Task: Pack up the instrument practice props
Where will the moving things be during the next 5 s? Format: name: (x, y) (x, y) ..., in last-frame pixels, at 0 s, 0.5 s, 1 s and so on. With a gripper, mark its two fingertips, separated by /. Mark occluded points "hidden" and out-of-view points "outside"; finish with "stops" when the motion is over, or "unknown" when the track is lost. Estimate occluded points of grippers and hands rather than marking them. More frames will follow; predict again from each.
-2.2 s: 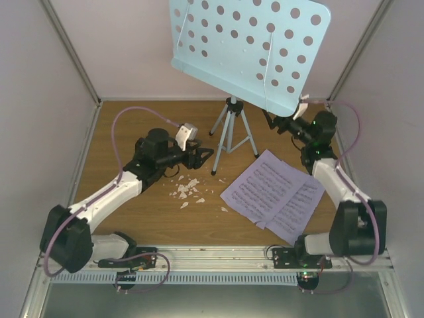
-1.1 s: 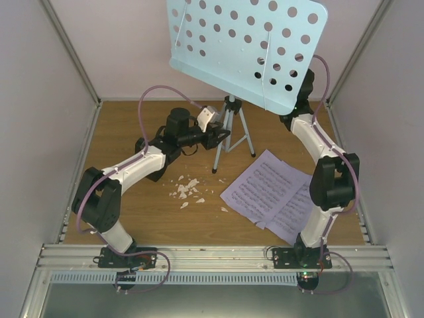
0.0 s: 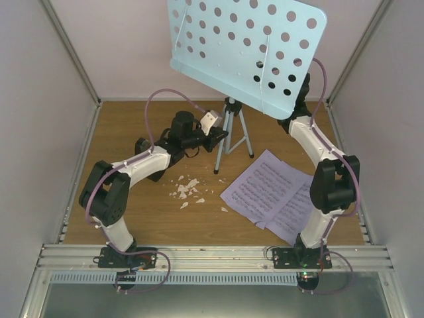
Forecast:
light blue music stand: (242, 65) (235, 66) (227, 67) (225, 78) (226, 91) (227, 96) (227, 96) (226, 110) (222, 130) (219, 143) (227, 146)
robot's left gripper: (225, 131)/(227, 133) (217, 135)/(220, 137) (209, 138)/(212, 140) (202, 159)/(205, 160) (199, 166)/(206, 169) (198, 162)/(216, 170) (200, 172)/(215, 178) (202, 173)/(212, 177) (194, 191)/(205, 195) (188, 196)/(199, 200) (190, 195)/(199, 201)
robot's right gripper: (228, 85)/(229, 80) (215, 94)/(216, 88) (211, 95)/(211, 90) (210, 106)/(211, 105) (210, 121)/(212, 121) (211, 124)/(213, 124) (211, 124)/(213, 124) (211, 125)/(213, 125) (220, 137)/(225, 138) (231, 147)/(237, 149) (253, 152)/(262, 155)

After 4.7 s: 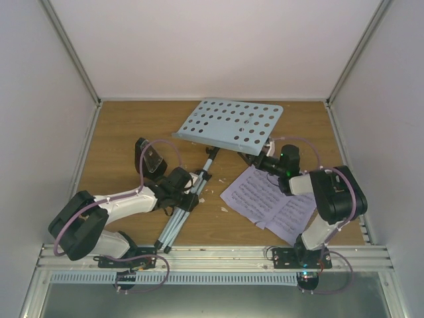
light blue music stand: (220, 144) (233, 148) (237, 153) (236, 155) (236, 155) (235, 155) (232, 154) (228, 156) stops
robot's left gripper: (187, 196)/(197, 201) (193, 195)/(202, 201) (199, 184)/(208, 188) (206, 168)/(211, 170) (204, 184)/(220, 193) (209, 180)/(216, 183) (211, 181)/(218, 184) (203, 182)/(211, 185) (201, 158)/(220, 169) (113, 115)/(139, 113) (101, 176)/(121, 163)
robot's right gripper: (239, 151)/(246, 154) (264, 151)/(274, 155) (263, 154)/(273, 157) (259, 158)/(269, 162) (257, 159)/(267, 163) (252, 165)/(262, 172) (268, 172)/(282, 184) (284, 163)/(300, 175) (304, 139)/(329, 144) (306, 133)/(332, 137) (304, 145)/(329, 151)

